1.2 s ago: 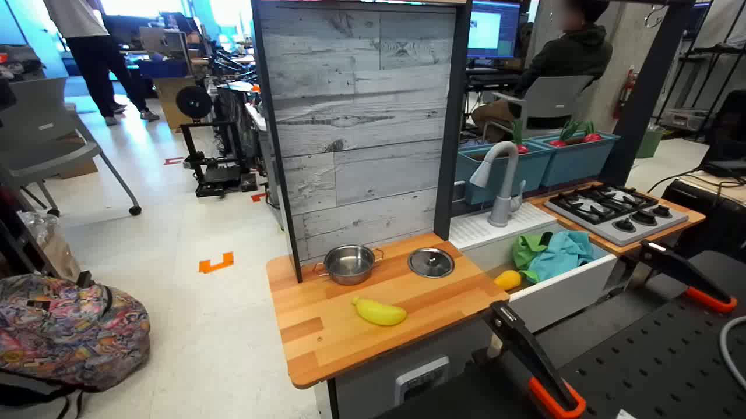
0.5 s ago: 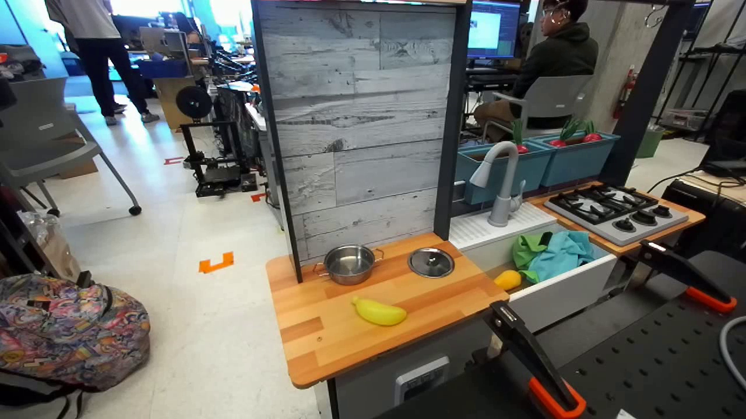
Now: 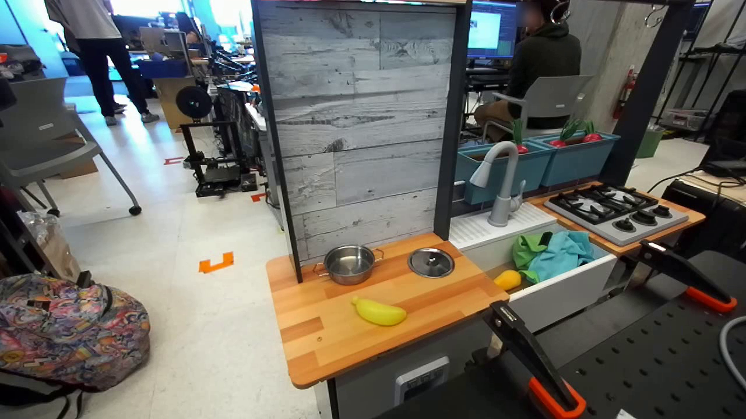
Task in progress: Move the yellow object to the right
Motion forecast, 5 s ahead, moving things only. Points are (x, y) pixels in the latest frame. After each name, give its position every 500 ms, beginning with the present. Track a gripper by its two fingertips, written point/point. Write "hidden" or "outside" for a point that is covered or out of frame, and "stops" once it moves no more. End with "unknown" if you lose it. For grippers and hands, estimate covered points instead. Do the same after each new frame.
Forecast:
gripper: outside outside outside outside outside (590, 6)/outside (477, 130)/(408, 125) (457, 162)/(392, 160) (455, 190)/(393, 195) (419, 248)/(367, 265) (402, 285)/(357, 307)

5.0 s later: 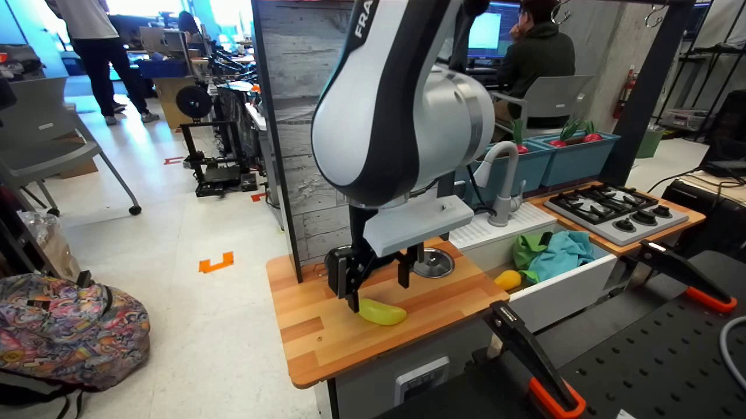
yellow toy banana: (379, 311) (380, 311) (380, 310) (390, 304) (424, 291) (458, 278) (473, 273) stops
gripper: (402, 285)/(357, 307) (393, 300)/(360, 319) (377, 311)/(365, 319) (376, 289)/(363, 295) (416, 255)/(403, 257) (459, 265)/(447, 265) (470, 273)/(458, 273) (468, 268)/(452, 268) (478, 268)/(441, 265) (467, 261)/(424, 257) (468, 263)/(426, 259)

